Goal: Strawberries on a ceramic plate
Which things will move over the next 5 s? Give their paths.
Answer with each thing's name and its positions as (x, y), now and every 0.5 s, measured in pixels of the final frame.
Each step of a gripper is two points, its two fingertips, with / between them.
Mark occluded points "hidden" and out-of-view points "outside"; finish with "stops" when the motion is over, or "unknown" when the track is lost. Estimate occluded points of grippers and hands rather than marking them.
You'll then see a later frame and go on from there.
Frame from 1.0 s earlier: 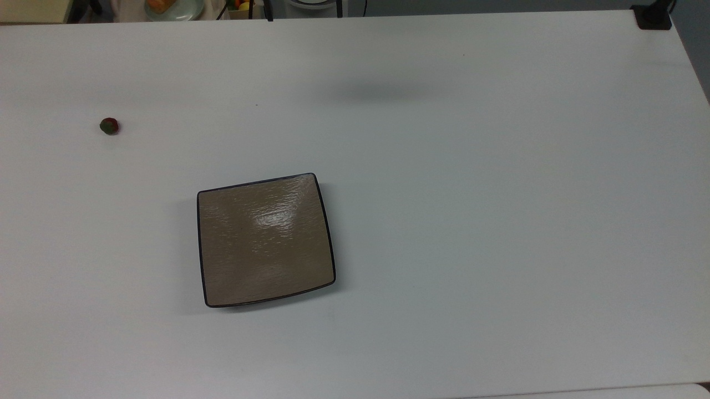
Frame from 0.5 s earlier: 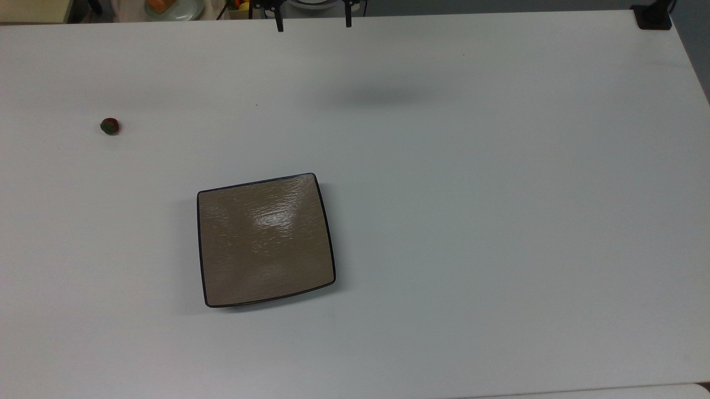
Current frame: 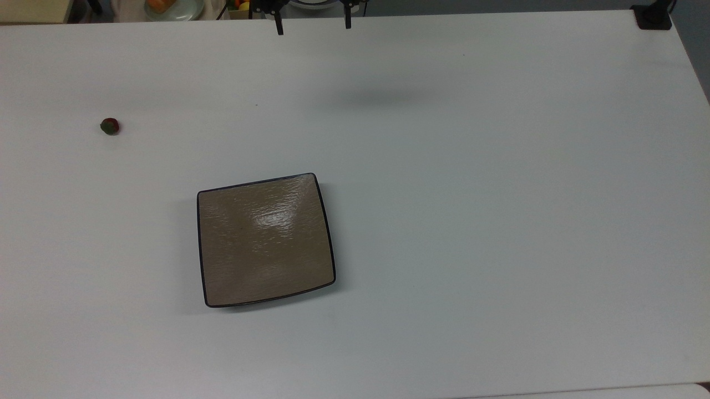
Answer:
red strawberry with green top: (110, 126) (110, 126) (110, 126) (110, 126) (110, 126) (110, 126) (110, 126) (110, 126) (111, 125) (118, 119) (177, 153)
black two-finger gripper: (281, 33)/(348, 28) (259, 40)/(322, 20) (194, 27)/(259, 8) (123, 31)/(187, 17) (87, 65)/(146, 54) (78, 107)/(132, 97) (85, 130)/(131, 120) (95, 132)/(125, 125) (102, 130)/(122, 125) (108, 126)/(130, 120) (166, 160)/(190, 155)

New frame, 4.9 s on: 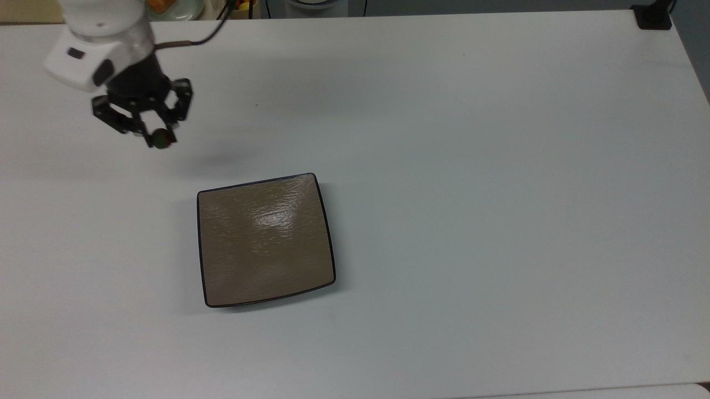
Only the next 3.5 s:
red strawberry with green top: (161, 139) (225, 199) (250, 233) (257, 244) stops
black two-finger gripper: (150, 145)/(174, 140) (214, 204)/(237, 201) (239, 238)/(260, 235) (238, 246)/(282, 238) (238, 178)/(299, 168) (231, 28)/(299, 13) (269, 17)/(337, 6) (280, 28)/(348, 17)

